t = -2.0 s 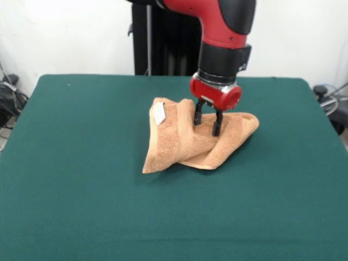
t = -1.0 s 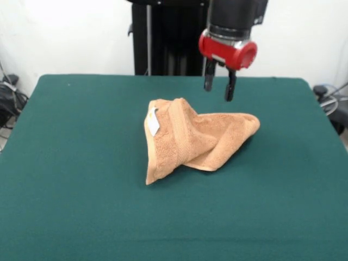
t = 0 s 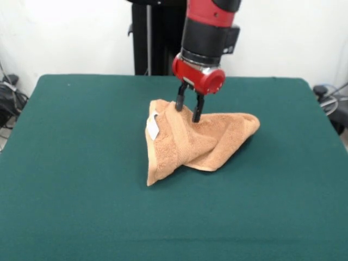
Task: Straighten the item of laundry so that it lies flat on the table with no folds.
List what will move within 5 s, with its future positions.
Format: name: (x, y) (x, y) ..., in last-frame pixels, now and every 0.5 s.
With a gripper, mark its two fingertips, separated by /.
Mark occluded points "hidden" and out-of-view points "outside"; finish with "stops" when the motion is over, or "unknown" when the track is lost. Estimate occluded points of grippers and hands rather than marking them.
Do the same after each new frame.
gripper: (193, 121)/(180, 112) (186, 124)/(174, 115) (149, 126)/(139, 117) (135, 130)/(126, 120) (155, 125)/(142, 116) (181, 106)/(166, 98) (175, 116)/(161, 108) (186, 127)/(172, 119) (203, 125)/(188, 117) (197, 124)/(181, 116) (195, 127)/(181, 118)

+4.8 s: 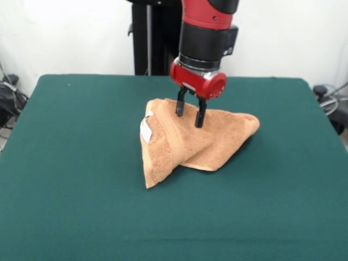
gripper: (195, 126)/(181, 118) (203, 126)/(188, 118) (210, 123)/(194, 115) (204, 119)/(189, 111) (209, 119)/(193, 111) (214, 125)/(199, 116) (215, 129)/(199, 120) (232, 128)/(216, 120) (230, 128)/(214, 120) (230, 128)/(214, 119) (237, 128)/(221, 119)

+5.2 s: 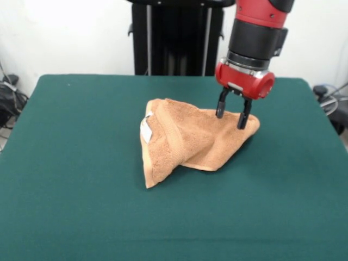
gripper: (237, 128)/(221, 119) (243, 127)/(226, 118) (251, 124)/(234, 115) (250, 124)/(233, 115) (246, 125)/(230, 117) (244, 128)/(229, 119) (249, 129)/(233, 120) (252, 129)/(236, 120) (243, 130)/(228, 120) (235, 130)/(221, 121) (252, 128)/(236, 119)

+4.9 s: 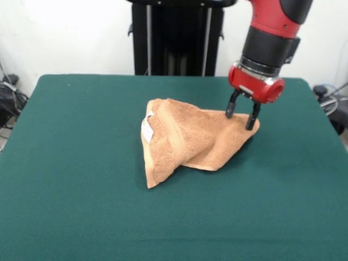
gripper: (245, 129)/(230, 119) (256, 127)/(240, 118) (238, 129)/(223, 119) (236, 129)/(221, 120) (241, 128)/(226, 119) (237, 129)/(222, 119) (238, 132)/(223, 122) (243, 132)/(228, 122) (243, 132)/(228, 122) (245, 130)/(230, 121) (241, 128)/(226, 119)

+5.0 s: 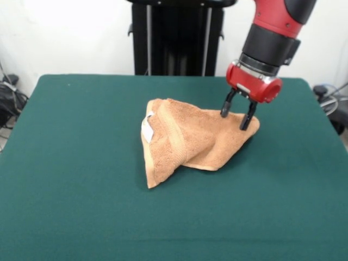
orange towel: (192, 138) (192, 138) (192, 138) (192, 138) (192, 138) (192, 138) (198, 137) (204, 137) stops
gripper: (239, 128)/(225, 119) (241, 128)/(226, 119) (249, 128)/(234, 118) (248, 128)/(233, 119) (247, 130)/(232, 120) (244, 133)/(230, 123) (259, 144)/(245, 134) (267, 153)/(253, 143) (257, 156)/(243, 145) (255, 158)/(241, 147) (261, 159)/(247, 148)

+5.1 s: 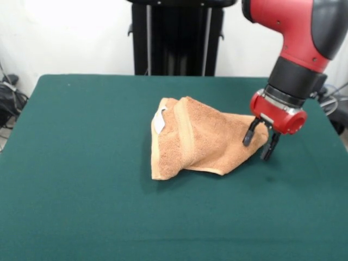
gripper: (262, 159)/(247, 148) (244, 165)/(228, 154) (210, 169)/(195, 158) (231, 167)/(214, 157) (245, 166)/(227, 156) (216, 170)/(199, 160) (213, 167)/(197, 158) (223, 163)/(206, 154) (223, 162)/(206, 154) (215, 158)/(215, 158) (215, 158)/(215, 158)

